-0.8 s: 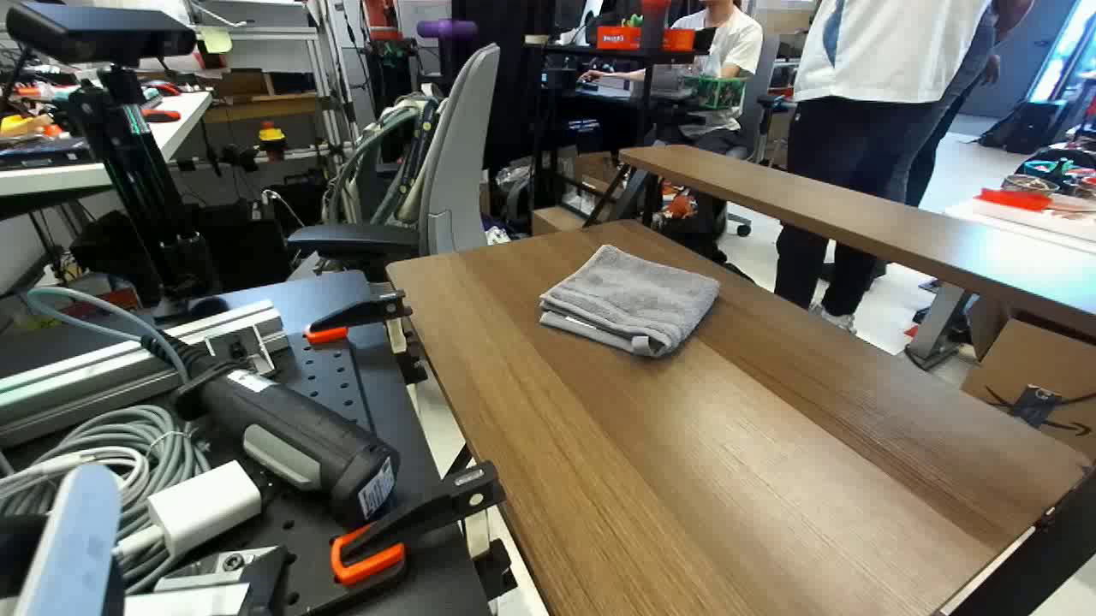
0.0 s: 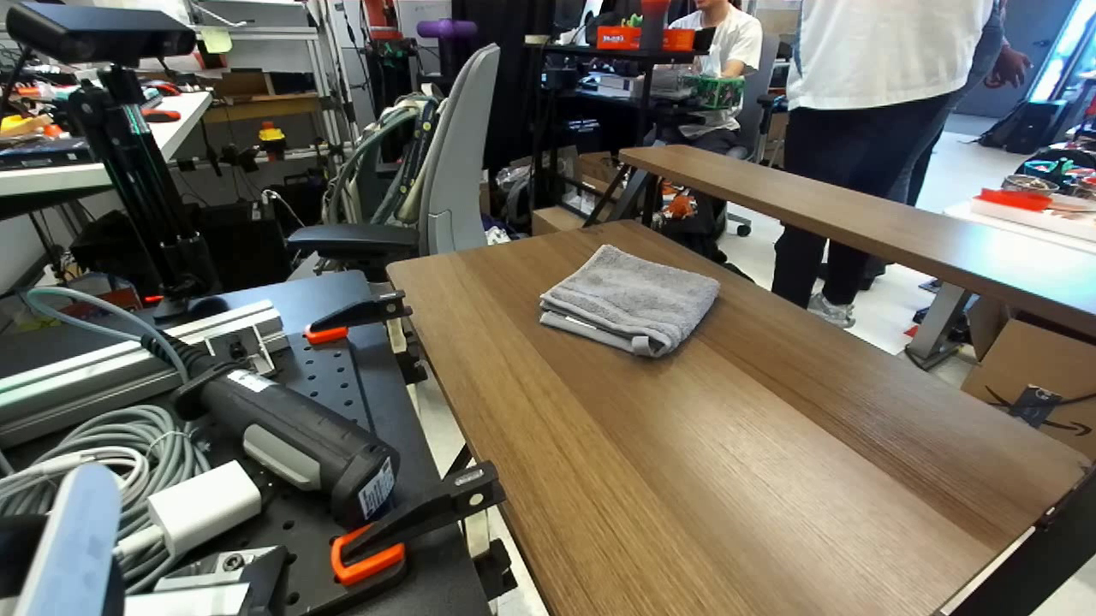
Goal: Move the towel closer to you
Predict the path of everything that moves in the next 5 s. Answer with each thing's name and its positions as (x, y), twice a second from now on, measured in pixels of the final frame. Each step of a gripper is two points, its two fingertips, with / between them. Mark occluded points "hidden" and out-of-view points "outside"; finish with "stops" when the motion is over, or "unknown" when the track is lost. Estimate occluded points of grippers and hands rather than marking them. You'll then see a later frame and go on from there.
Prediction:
folded gray towel: (630, 299) (630, 299) (630, 299) (630, 299) (630, 299) (630, 299) (629, 302) (623, 307) (607, 323) (561, 368) (534, 400)
gripper: outside outside outside (570, 85)/(516, 59) (614, 221)/(567, 189) (646, 293)/(605, 259) (648, 317)/(611, 282) (642, 330)/(606, 294) (622, 347)/(586, 309) (569, 393)/(534, 346) (528, 446)/(488, 390)

